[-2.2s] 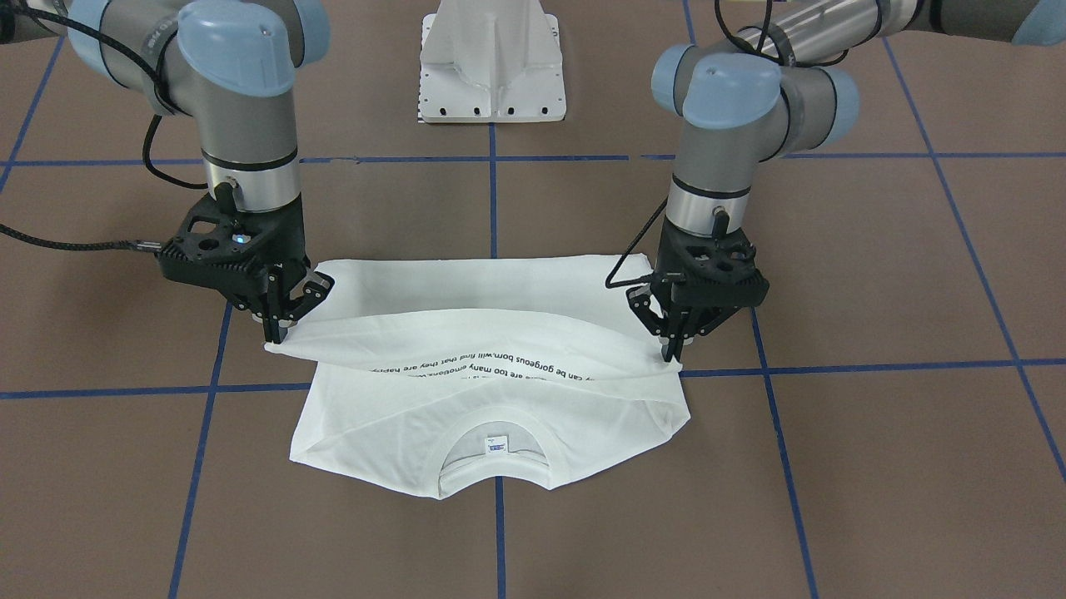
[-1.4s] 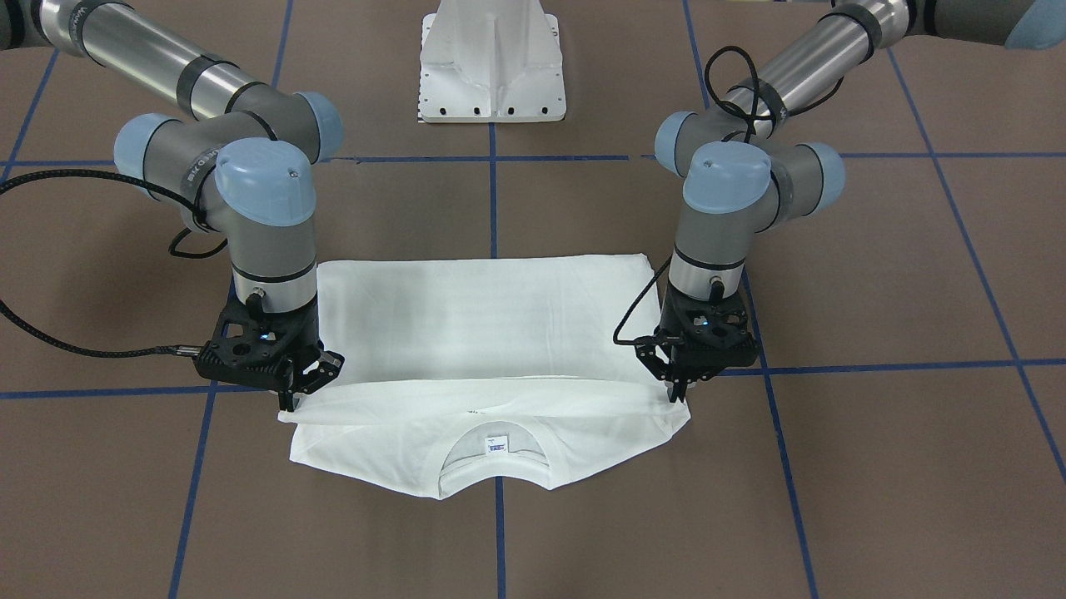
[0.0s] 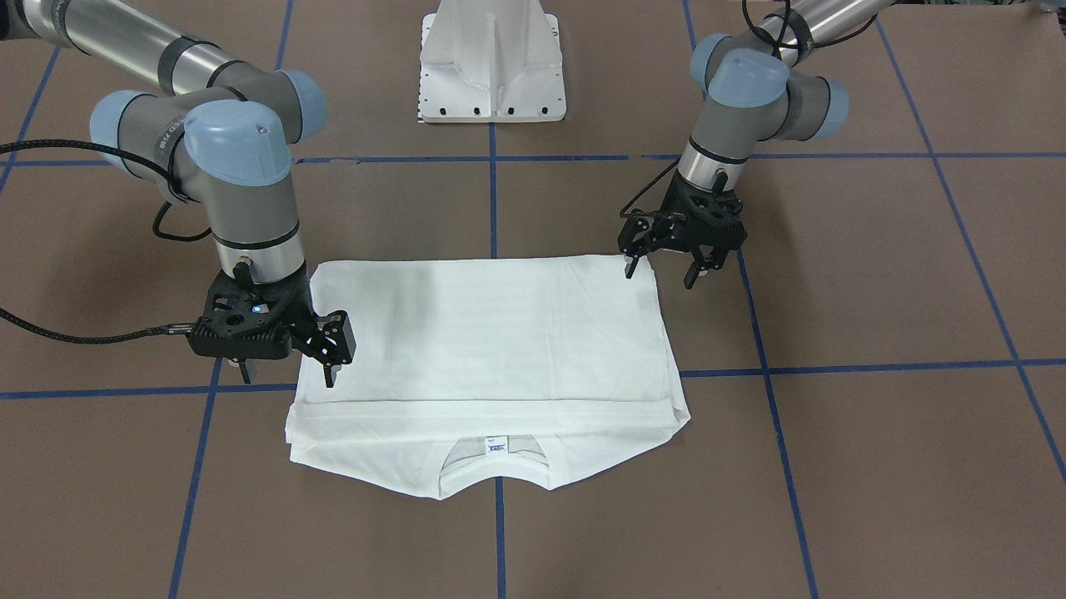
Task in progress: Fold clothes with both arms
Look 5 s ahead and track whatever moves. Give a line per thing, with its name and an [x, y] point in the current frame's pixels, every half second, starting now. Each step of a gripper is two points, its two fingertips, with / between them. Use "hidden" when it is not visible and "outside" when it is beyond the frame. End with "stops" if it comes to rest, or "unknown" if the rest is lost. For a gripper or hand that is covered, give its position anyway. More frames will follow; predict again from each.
white t-shirt: [490, 368] [490, 368] [490, 368] [490, 368] [534, 377] [582, 391] [627, 418] [637, 424] stops
robot's left gripper: [684, 286]/[629, 276] [665, 274]/[617, 264] [643, 273]/[626, 269] [638, 270]/[629, 268] [660, 284]/[659, 284] [778, 370]/[777, 369] [829, 484]/[828, 484] [837, 511]/[801, 504] [854, 474]/[781, 456] [860, 465]/[788, 448] [862, 462]/[790, 446]
robot's right gripper: [329, 383]/[255, 380] [332, 382]/[258, 379] [332, 382]/[259, 379] [335, 380]/[261, 378] [344, 376]/[271, 373] [358, 368]/[287, 367] [377, 359]/[308, 359] [412, 352]/[344, 352] [504, 392]/[439, 386] [536, 421]/[484, 417] [525, 432]/[483, 429]

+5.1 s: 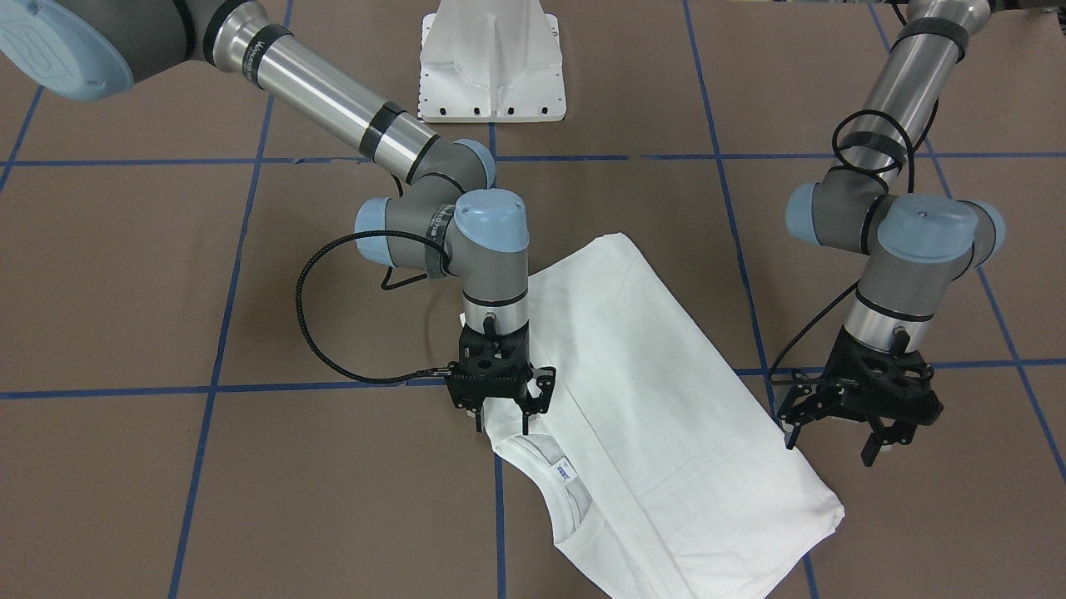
white t-shirt: [638, 424] [638, 424] [628, 422] [596, 413] [564, 405] [532, 389] [499, 365] [485, 354] stops
robot's right gripper: [524, 432]/[482, 429] [520, 432]/[479, 430] [512, 432]/[485, 431] [503, 430]/[500, 430] [462, 375]/[459, 375] [400, 280]/[398, 280] [388, 252]/[386, 252] [418, 252]/[382, 253] [472, 258]/[413, 258] [463, 251]/[407, 249] [463, 247]/[407, 245]

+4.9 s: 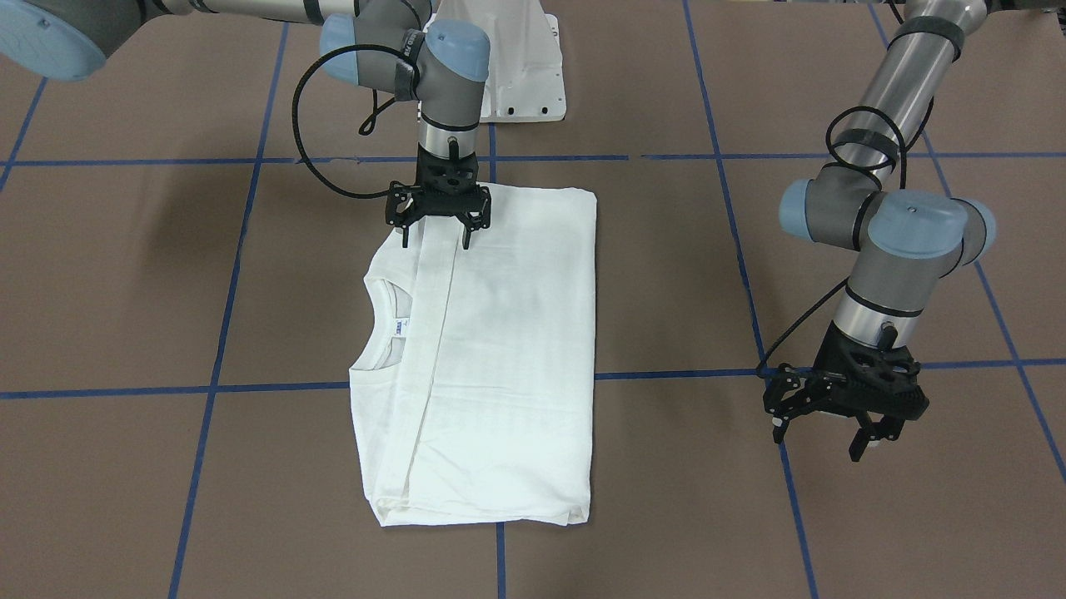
robot's right gripper: [463, 247]/[407, 246] [459, 247]/[405, 246] [454, 247]/[400, 245] [430, 248]/[375, 245] [387, 234]/[329, 230] [440, 230]/[381, 234] [473, 245]/[428, 256] [460, 248]/[431, 257] [446, 252]/[441, 254] [400, 244]/[399, 244] [377, 245]/[368, 247]

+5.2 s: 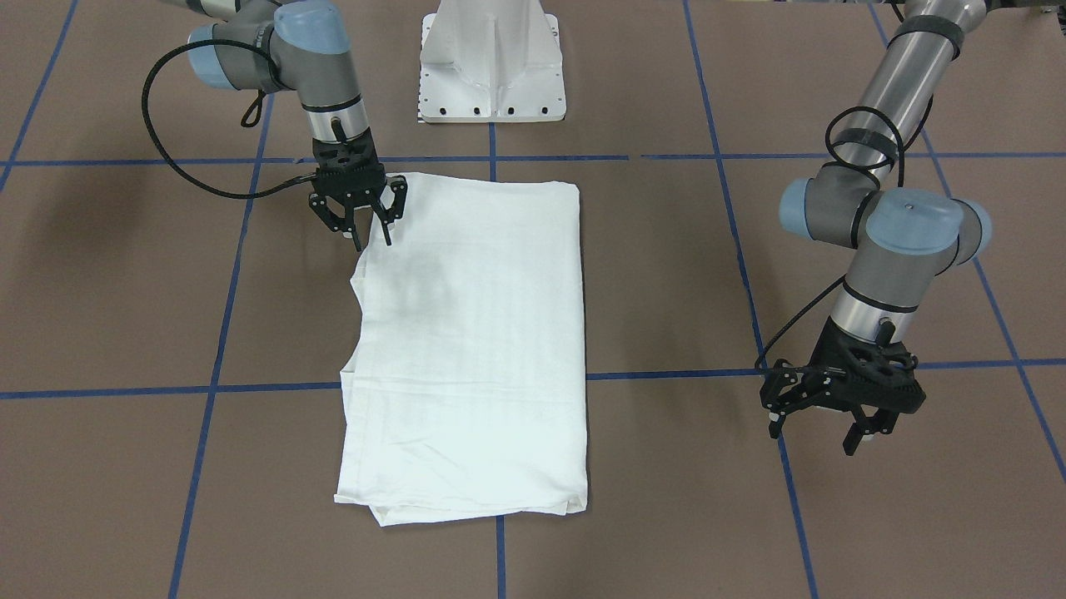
robot's left gripper: [843, 451]/[774, 435] [806, 419]/[741, 398] [710, 269]/[658, 245] [636, 201]/[590, 182] [600, 209]/[555, 193] [586, 200]/[547, 185] [579, 198]/[549, 188] [577, 199]/[548, 188] [564, 195]/[554, 192] stops
robot's right gripper: [389, 244]/[362, 250] [414, 235]/[355, 248] [384, 193]/[326, 203] [369, 168]/[317, 180] [367, 170]/[315, 182] [368, 172]/[316, 184] [368, 173]/[316, 184] [368, 173]/[316, 185] [371, 173]/[319, 185] [405, 179]/[361, 181] [433, 183]/[400, 173]

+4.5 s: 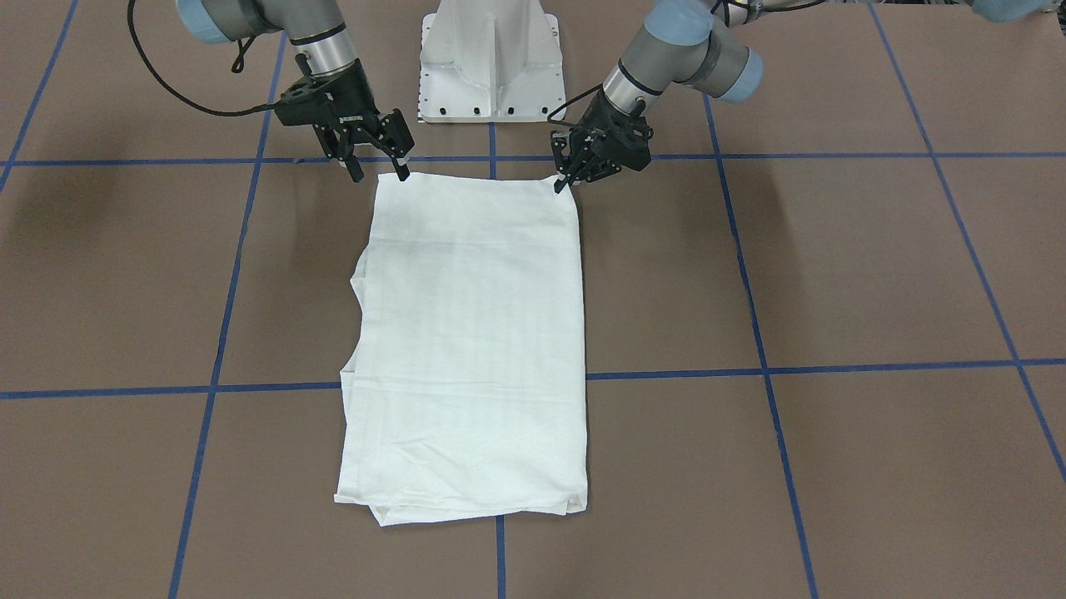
robot's right gripper: [404, 179]/[361, 181] [433, 183]/[400, 173] [434, 187]/[402, 176] [433, 191]/[402, 180] [435, 192]/[403, 180] [442, 197]/[410, 185] [441, 201]/[414, 190] [428, 200]/[420, 196] [426, 193]/[395, 178] [438, 197]/[398, 177] [439, 199]/[403, 181]

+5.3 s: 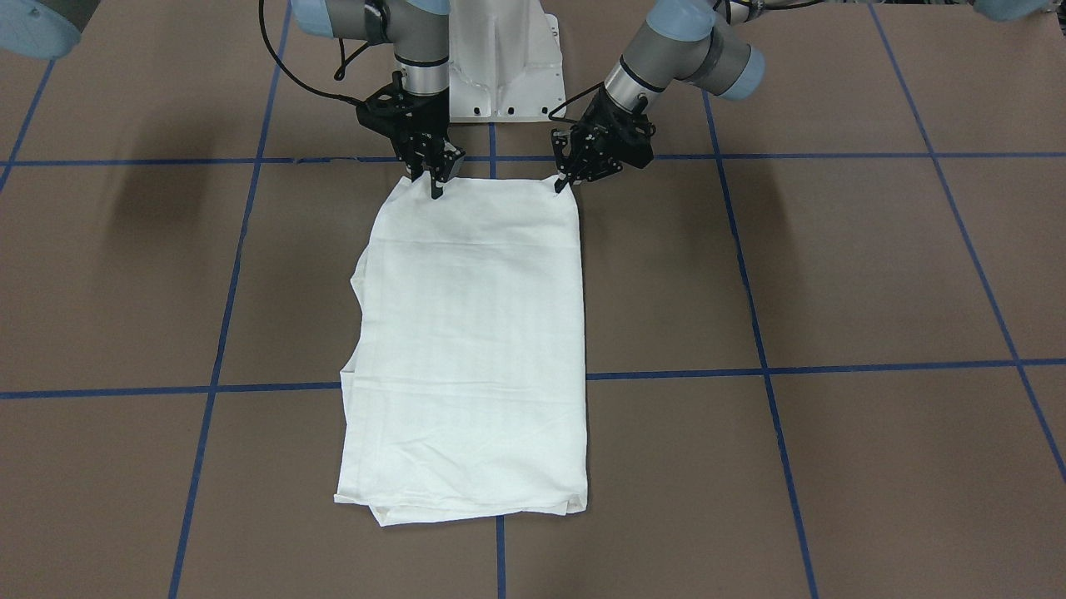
white t-shirt: [468, 349] [469, 348] [474, 308] [482, 241] [486, 235] [489, 266] [491, 293] [491, 294] [491, 299] [491, 304] [491, 308]
robot's left gripper: [559, 192]/[557, 192] [556, 189]/[555, 188] [546, 144]/[545, 144] [552, 55]/[550, 54] [558, 114]/[557, 113] [574, 198]/[573, 198] [587, 287]/[586, 287] [592, 333]/[590, 333] [595, 341]/[593, 341] [624, 324]/[570, 311] [634, 318]/[576, 302]
robot's right gripper: [440, 197]/[417, 185] [435, 194]/[431, 192] [432, 167]/[428, 166] [404, 86]/[400, 84] [411, 116]/[407, 114] [425, 191]/[420, 190] [432, 255]/[427, 252] [445, 302]/[441, 300] [445, 320]/[431, 314] [479, 316]/[430, 299] [487, 331]/[433, 310]

